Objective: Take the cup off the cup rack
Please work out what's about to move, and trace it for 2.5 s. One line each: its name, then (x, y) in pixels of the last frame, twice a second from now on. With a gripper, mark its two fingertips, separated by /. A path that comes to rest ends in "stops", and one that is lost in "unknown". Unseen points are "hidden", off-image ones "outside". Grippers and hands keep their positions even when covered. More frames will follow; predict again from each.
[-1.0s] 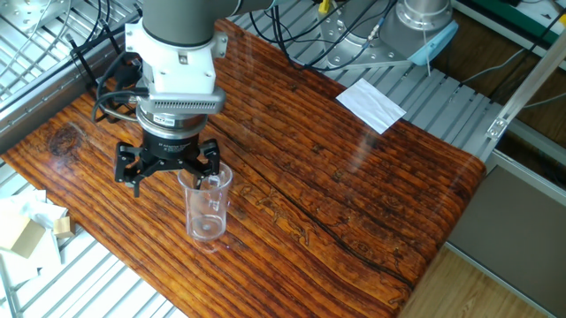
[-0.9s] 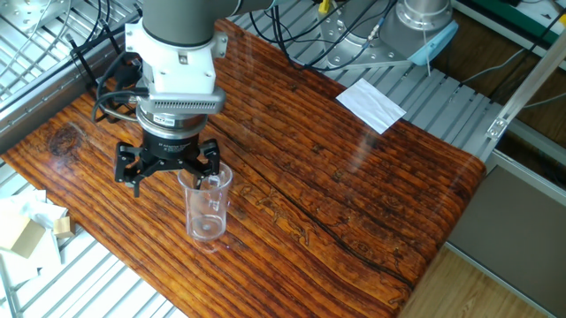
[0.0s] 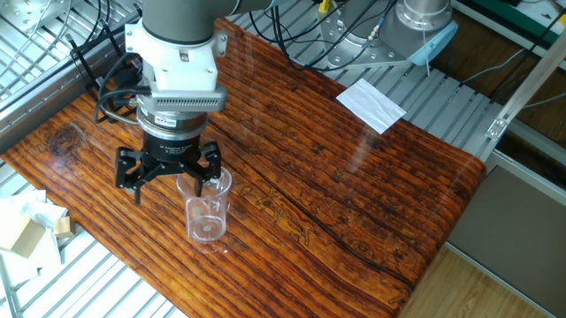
clear plastic cup: (205, 205) (197, 214) stops
gripper: (194, 188)/(138, 194) (194, 189)/(138, 195) (189, 184)/(134, 190) (171, 172)/(120, 177) (115, 112)/(103, 111) (117, 88)/(116, 88)

